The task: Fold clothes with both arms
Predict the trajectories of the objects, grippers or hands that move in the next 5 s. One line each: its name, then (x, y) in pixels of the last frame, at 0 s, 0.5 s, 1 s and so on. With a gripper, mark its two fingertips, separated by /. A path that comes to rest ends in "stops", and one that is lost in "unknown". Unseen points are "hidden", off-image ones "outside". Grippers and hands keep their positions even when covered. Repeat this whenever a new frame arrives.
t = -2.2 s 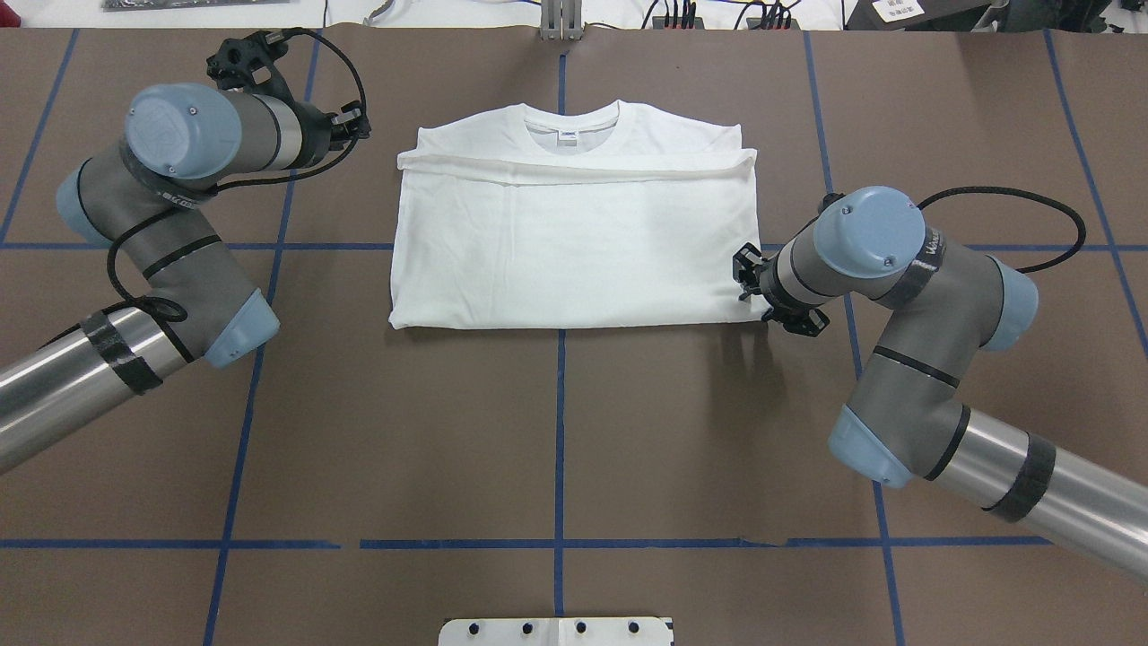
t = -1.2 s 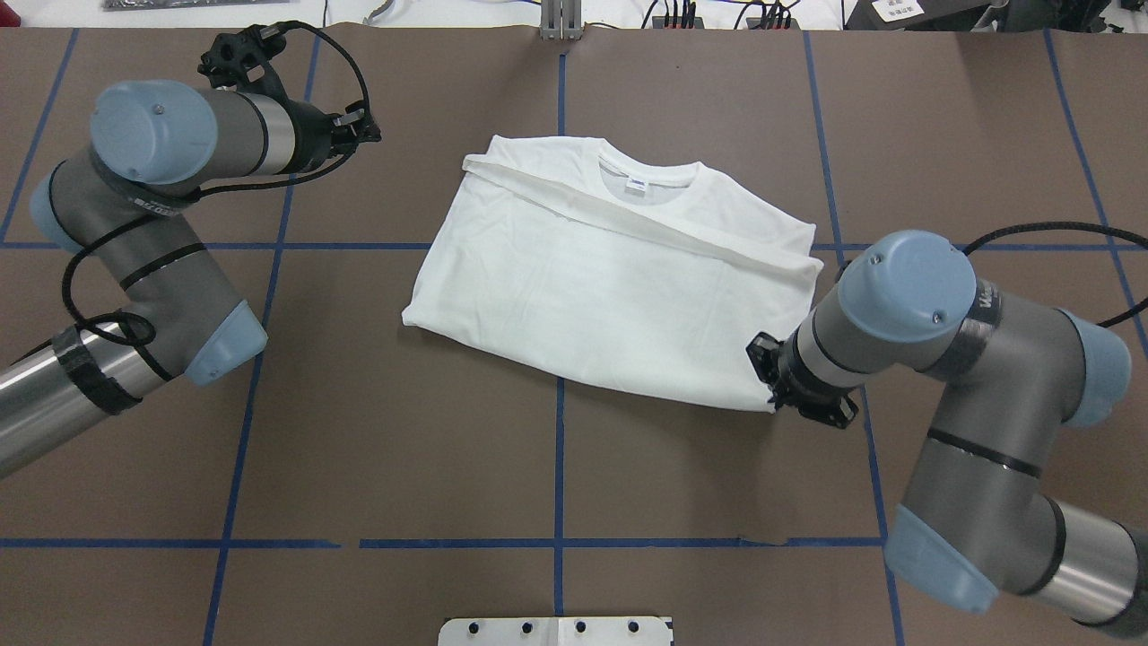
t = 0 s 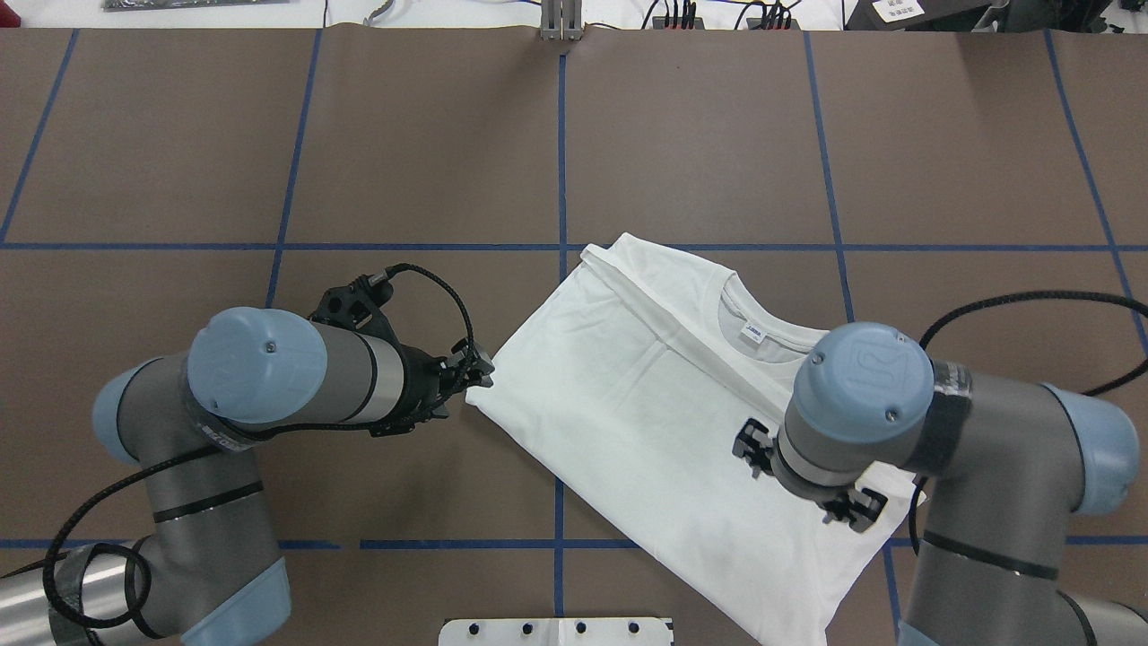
white t-shirt: (694, 431) (694, 431) (694, 431) (688, 424) (644, 384) (591, 315) (581, 305) stops
robot's left gripper: (449, 406)/(488, 380) (472, 440)/(512, 414) (479, 423)/(512, 402) (479, 381)/(488, 375) (451, 260)/(452, 260) (461, 138)/(462, 138) (448, 126)/(473, 114) (384, 167)/(418, 154) (334, 188)/(372, 176) stops
robot's right gripper: (765, 484)/(825, 521) (735, 342)/(805, 380) (730, 293)/(797, 331) (732, 291)/(798, 328) (733, 293)/(800, 331) (726, 296)/(793, 334) (689, 332)/(758, 364) (641, 427)/(714, 424) (632, 445)/(696, 420) (656, 448)/(716, 417) (728, 449)/(788, 412)

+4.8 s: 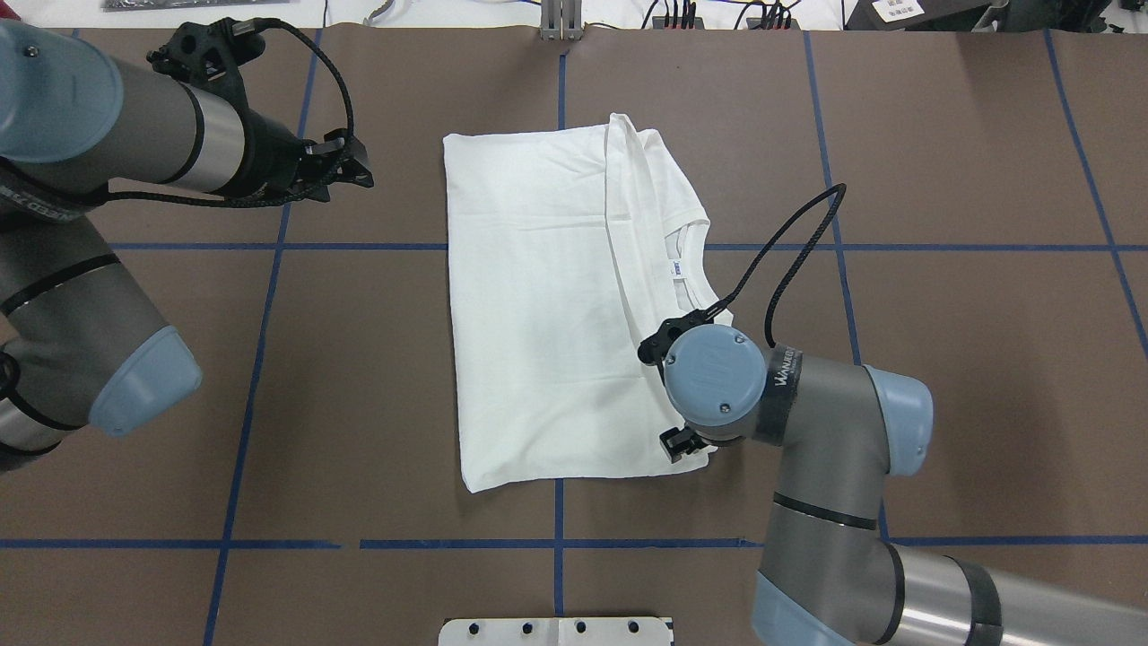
robot's left gripper: (330, 192)/(370, 178) (331, 190)/(373, 176) (331, 190)/(373, 175) (332, 188)/(374, 174) (332, 187)/(374, 172) (332, 187)/(374, 172) (333, 187)/(375, 173) (360, 220)/(400, 201) (433, 342)/(470, 316) (441, 449)/(475, 422) (442, 518)/(476, 491)
robot's right gripper: (694, 446)/(754, 411) (727, 445)/(792, 416) (661, 417)/(730, 432) (659, 405)/(715, 447) (672, 406)/(718, 458) (679, 416)/(714, 456) (692, 435)/(695, 440) (691, 441)/(693, 444) (688, 461)/(690, 464) stops

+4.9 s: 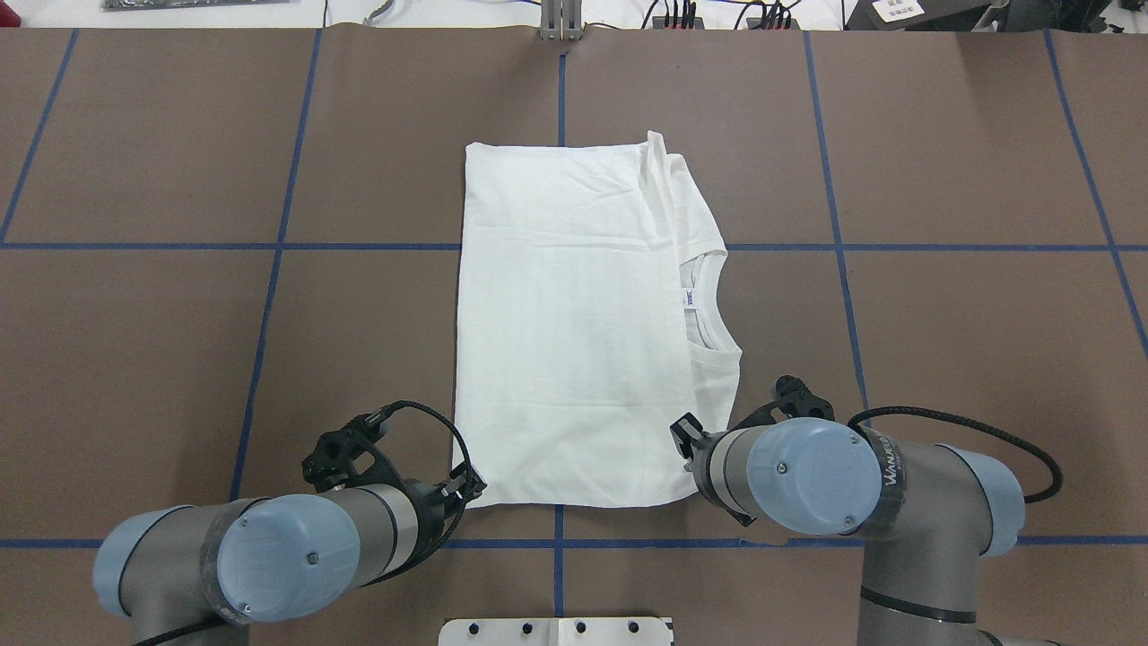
white t-shirt: (590, 325) (590, 325) (590, 325) (590, 325) (590, 325) (607, 366) (617, 386) (623, 350) (627, 321) (631, 302) (623, 290)
robot's left gripper: (442, 514)/(476, 487) (442, 516)/(476, 490) (446, 507)/(478, 482) (453, 504)/(478, 485) (469, 494)/(470, 493) (476, 501)/(477, 500) (486, 500)/(487, 499) (514, 352)/(515, 351) (529, 259)/(530, 258) (517, 217)/(518, 216) (450, 164)/(479, 149)
robot's right gripper: (692, 467)/(695, 470) (692, 467)/(695, 470) (692, 467)/(695, 470) (691, 467)/(694, 470) (689, 467)/(691, 470) (694, 513)/(697, 517) (719, 515)/(722, 519) (728, 382)/(731, 386) (725, 270)/(728, 273) (707, 214)/(709, 217) (724, 119)/(751, 136)

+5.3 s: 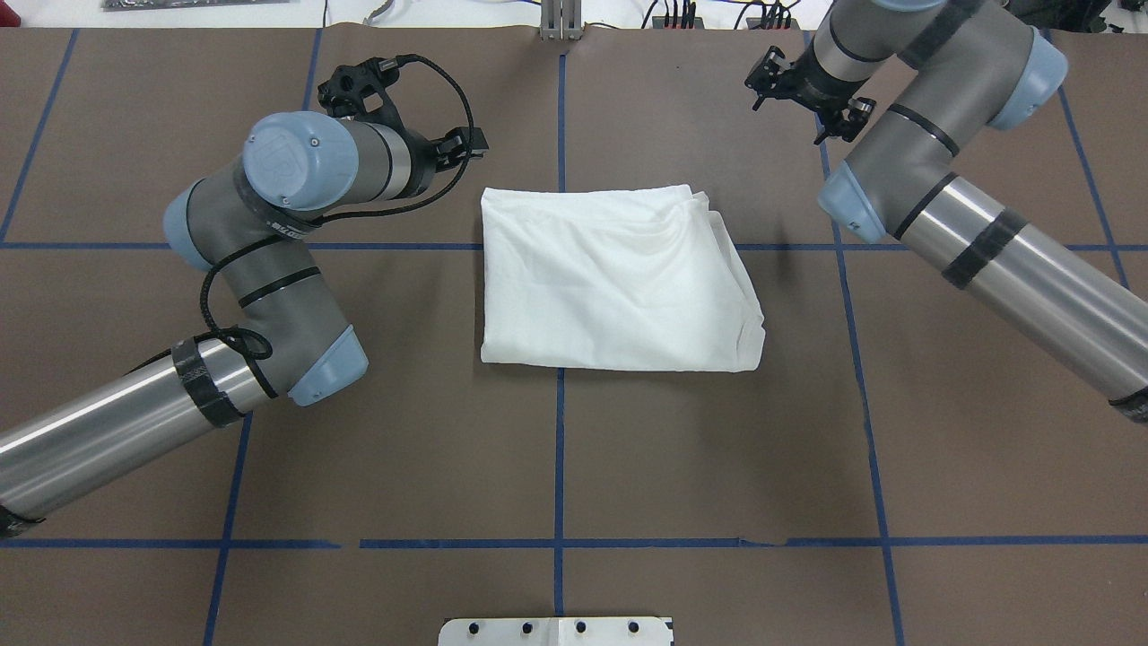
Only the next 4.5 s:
robot's left gripper: (419, 178)/(475, 154) (316, 206)/(378, 206) (98, 212)/(162, 238) outside outside outside outside outside outside outside
robot's right gripper: (763, 110)/(815, 138) (892, 122)/(955, 145) (1060, 151)/(1130, 158) outside outside outside outside outside outside outside

